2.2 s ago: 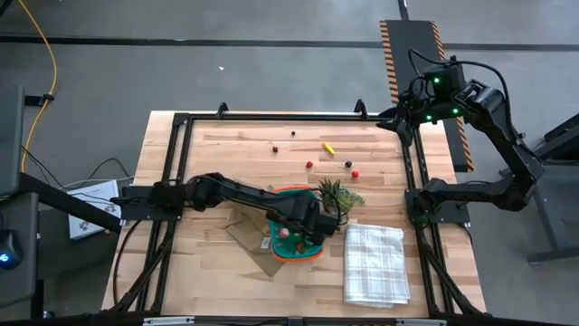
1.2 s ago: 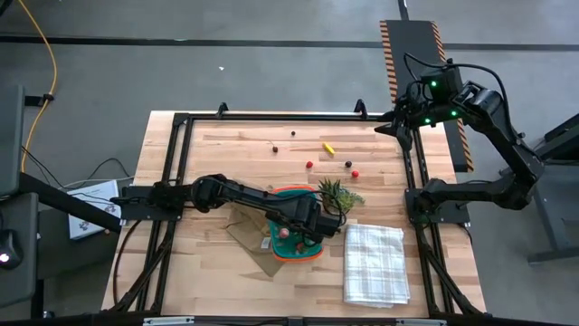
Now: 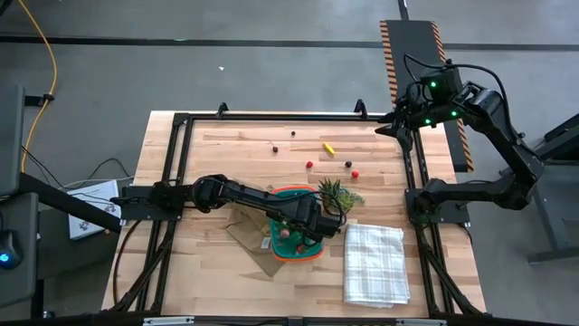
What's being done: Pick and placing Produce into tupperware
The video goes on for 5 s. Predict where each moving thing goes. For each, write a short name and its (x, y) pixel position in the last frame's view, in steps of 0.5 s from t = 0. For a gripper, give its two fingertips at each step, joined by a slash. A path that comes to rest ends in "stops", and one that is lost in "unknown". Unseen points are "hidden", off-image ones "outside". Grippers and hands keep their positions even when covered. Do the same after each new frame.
robot's left gripper: (286, 217)/(304, 226) (289, 207)/(304, 216) (281, 174)/(290, 183) (261, 149)/(265, 157) (234, 126)/(238, 134) (213, 113)/(217, 120) (188, 125)/(192, 129) (212, 153)/(217, 156) (212, 149)/(216, 152) (211, 146)/(215, 149) (211, 142)/(215, 147)
robot's right gripper: (375, 132)/(376, 123) (374, 131)/(376, 123) (368, 124)/(371, 118) (348, 138)/(353, 131) (335, 159)/(340, 154) (353, 174)/(359, 169) (358, 168)/(364, 164) (356, 169)/(361, 164) (361, 169)/(362, 161) (353, 170)/(360, 166) (352, 163)/(361, 164)

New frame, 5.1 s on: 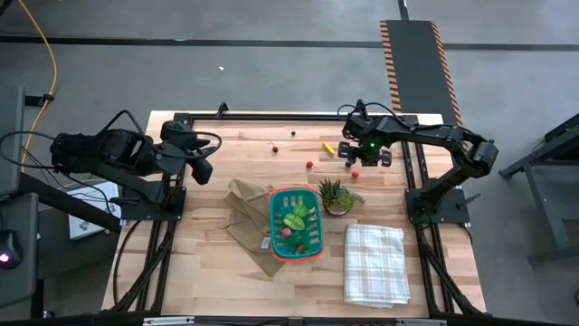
robot's right gripper: (352, 163)/(361, 165) (353, 168)/(361, 172) (353, 169)/(362, 173) (351, 175)/(358, 180) (351, 175)/(359, 180) (352, 176)/(357, 178) (350, 173)/(354, 175) (350, 172)/(354, 174) (357, 173)/(361, 175) (359, 173)/(367, 177) (359, 167)/(367, 172)

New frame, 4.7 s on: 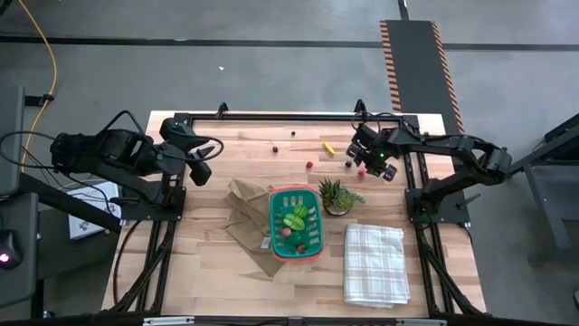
red strawberry: (361, 172) (362, 175) (360, 171) (361, 174) (360, 174) (360, 174) (359, 171) (358, 164) (342, 138) (340, 134) (344, 150)
robot's left gripper: (210, 141)/(214, 146) (210, 141)/(214, 146) (210, 141)/(214, 146) (209, 141)/(214, 146) (209, 141)/(214, 146) (209, 140)/(214, 146) (209, 139)/(213, 145) (208, 138)/(213, 143) (209, 139)/(213, 144) (211, 142)/(215, 147) (217, 151)/(221, 156)
robot's right gripper: (357, 167)/(365, 172) (359, 170)/(367, 176) (359, 169)/(367, 175) (357, 170)/(365, 176) (355, 173)/(362, 178) (356, 174)/(361, 177) (356, 173)/(361, 175) (353, 163)/(358, 166) (339, 135)/(341, 137) (336, 132)/(335, 131) (347, 153)/(342, 150)

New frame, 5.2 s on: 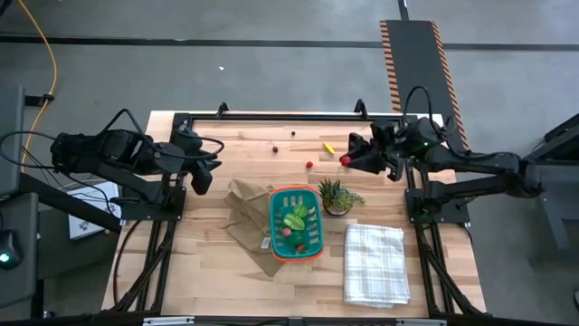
red strawberry: (346, 160) (326, 172) (306, 185) (294, 192) hidden hidden (311, 231) stops
robot's left gripper: (218, 157)/(221, 162) (218, 160)/(221, 165) (212, 172)/(215, 178) (211, 176)/(212, 182) (206, 176)/(207, 183) (205, 176)/(206, 183) (205, 176)/(206, 182) (205, 176)/(206, 182) (205, 175)/(206, 182) (206, 168)/(208, 175) (218, 154)/(221, 161)
robot's right gripper: (347, 164)/(342, 160) (328, 169)/(326, 163) (301, 182)/(301, 177) (292, 208)/(293, 203) (290, 223)/(292, 217) (296, 219)/(299, 214) (293, 221)/(298, 214) (275, 206)/(280, 198) (305, 149)/(313, 143) (337, 145)/(344, 141) (347, 154)/(353, 151)

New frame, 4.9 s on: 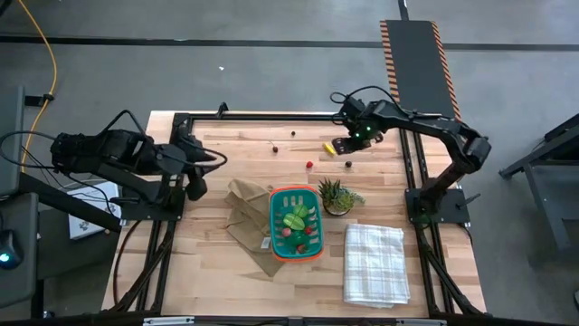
robot's left gripper: (216, 160)/(218, 166) (220, 137)/(224, 142) (230, 138)/(234, 143) (234, 142)/(238, 146) stops
robot's right gripper: (344, 153)/(350, 151) (353, 149)/(357, 144) (355, 149)/(353, 142) (351, 157)/(347, 151) (348, 160)/(344, 154) (350, 160)/(346, 154) (361, 168)/(357, 162) (354, 163)/(350, 156) (352, 167)/(348, 160) stops

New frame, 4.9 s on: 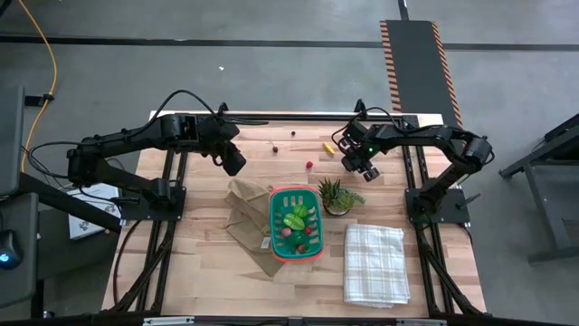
dark blackberry: (348, 164) (348, 164) (348, 164) (344, 160) (335, 154) (323, 150) (308, 165) (303, 192) hidden hidden hidden
robot's left gripper: (235, 146)/(239, 151) (235, 146)/(239, 151) (235, 146)/(239, 151) (235, 146)/(239, 151) (235, 146)/(239, 151) (235, 146)/(239, 151) (235, 147)/(239, 151) (240, 166)/(242, 171) (237, 180)/(237, 185) stops
robot's right gripper: (352, 169)/(347, 163) (351, 169)/(348, 163) (351, 169)/(348, 164) (350, 169)/(347, 165) (336, 156)/(334, 151) (324, 153)/(322, 147) (311, 167)/(308, 162) (305, 196)/(301, 190) (295, 223)/(293, 217) (297, 228)/(297, 222) (296, 235)/(296, 230)

